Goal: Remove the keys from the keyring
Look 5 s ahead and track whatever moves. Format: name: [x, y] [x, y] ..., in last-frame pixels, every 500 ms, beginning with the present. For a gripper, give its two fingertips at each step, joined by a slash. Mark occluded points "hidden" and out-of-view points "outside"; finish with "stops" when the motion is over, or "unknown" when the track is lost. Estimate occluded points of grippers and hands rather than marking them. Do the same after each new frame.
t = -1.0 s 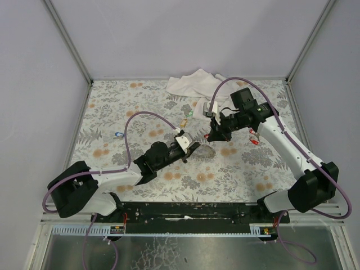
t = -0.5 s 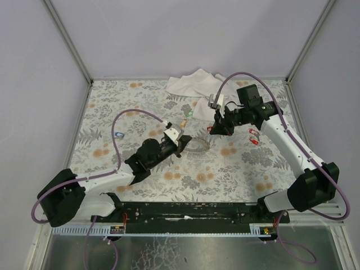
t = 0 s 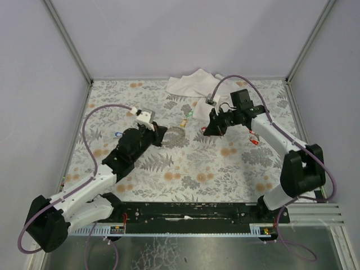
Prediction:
large grey keyring: [173, 135] [161, 124] [152, 125] [148, 128] [152, 131] [159, 133] [164, 136] [161, 136] stops
key with red tag: [204, 130] [178, 135] hidden hidden hidden hidden hidden hidden hidden [127, 138] [127, 138]
robot's left gripper: [166, 127]/[167, 127] [152, 113]/[153, 113] [143, 113]/[143, 113] [140, 117]/[140, 117] [139, 118]/[139, 118] [151, 130]/[151, 130] [157, 127]/[157, 127] [150, 122]/[150, 122] [130, 118]/[147, 110] [120, 100]/[138, 99] [117, 101]/[135, 106]
robot's right gripper: [204, 134]/[204, 133] [172, 138]/[172, 138] [140, 139]/[140, 139] [127, 134]/[132, 134] [147, 127]/[152, 126] [191, 114]/[195, 109] [206, 132]/[211, 122] [215, 132]/[221, 121] [220, 130]/[229, 117] [235, 104]/[252, 87] [243, 101]/[262, 84]

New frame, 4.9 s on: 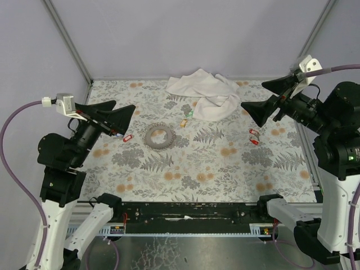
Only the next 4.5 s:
robot's left gripper: [117, 101]/[135, 105] [123, 104]/[139, 111] [129, 106]/[143, 112] stops

